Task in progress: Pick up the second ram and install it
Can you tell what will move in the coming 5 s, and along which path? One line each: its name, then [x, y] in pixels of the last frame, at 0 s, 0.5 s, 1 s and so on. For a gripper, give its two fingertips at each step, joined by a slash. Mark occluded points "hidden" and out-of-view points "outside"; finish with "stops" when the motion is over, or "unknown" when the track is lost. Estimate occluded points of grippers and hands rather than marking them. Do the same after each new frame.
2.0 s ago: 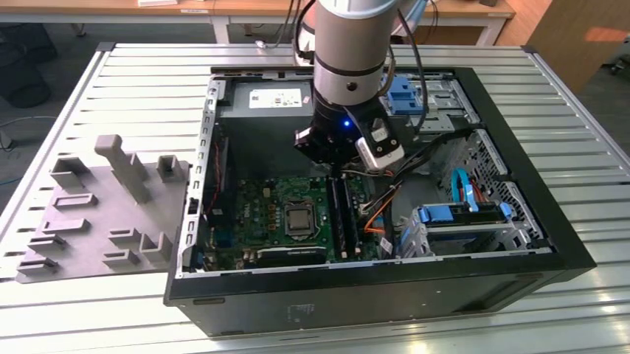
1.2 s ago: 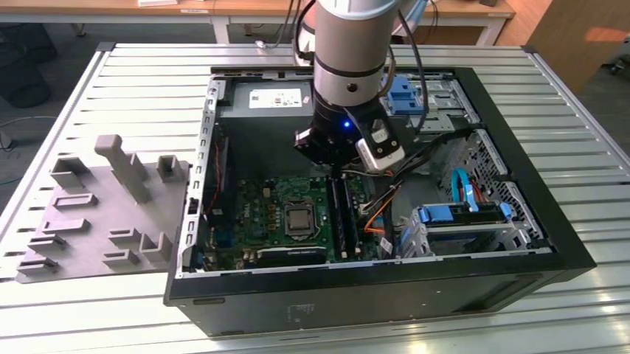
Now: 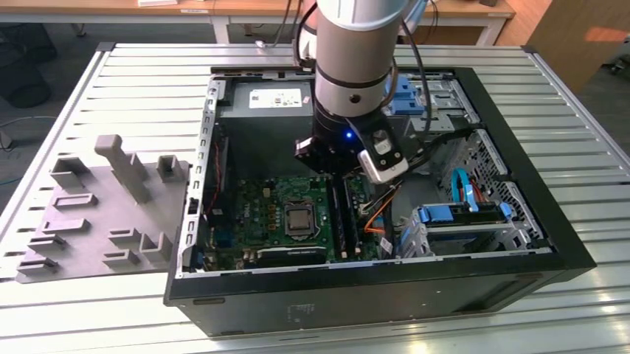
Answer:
gripper: [339, 185]/[338, 185] [339, 189]/[339, 189] [340, 192]/[339, 192] [340, 194]/[340, 194] [341, 196]/[340, 196] [341, 199]/[341, 199] [342, 202]/[342, 202] [342, 204]/[342, 204] [343, 206]/[342, 206] [343, 208]/[343, 208] [343, 211]/[343, 211]

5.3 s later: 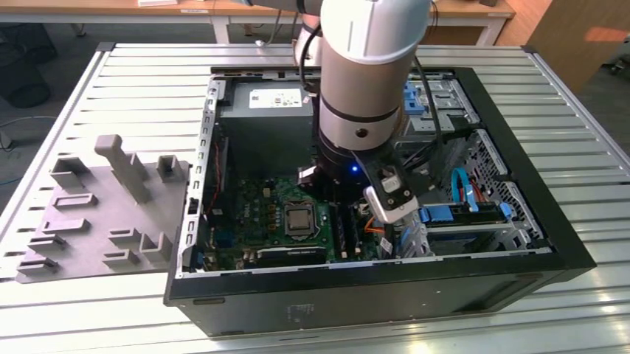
gripper: [344, 213]/[343, 213] [344, 215]/[344, 215] [344, 217]/[344, 217] [344, 219]/[344, 219] [345, 221]/[344, 221] stops

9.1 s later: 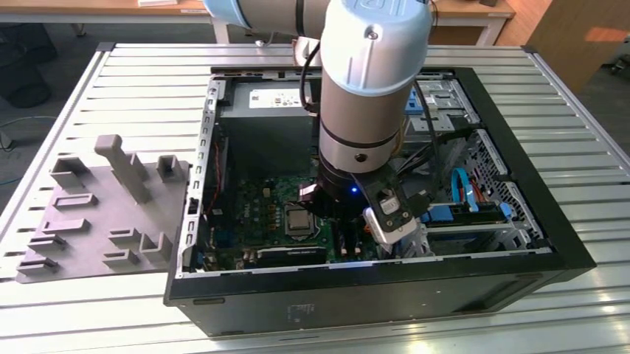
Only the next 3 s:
gripper: [344, 228]/[343, 228] [344, 225]/[344, 225] [345, 221]/[345, 221] [345, 219]/[345, 219] [343, 211]/[343, 211] [343, 207]/[343, 207] [344, 205]/[343, 205]

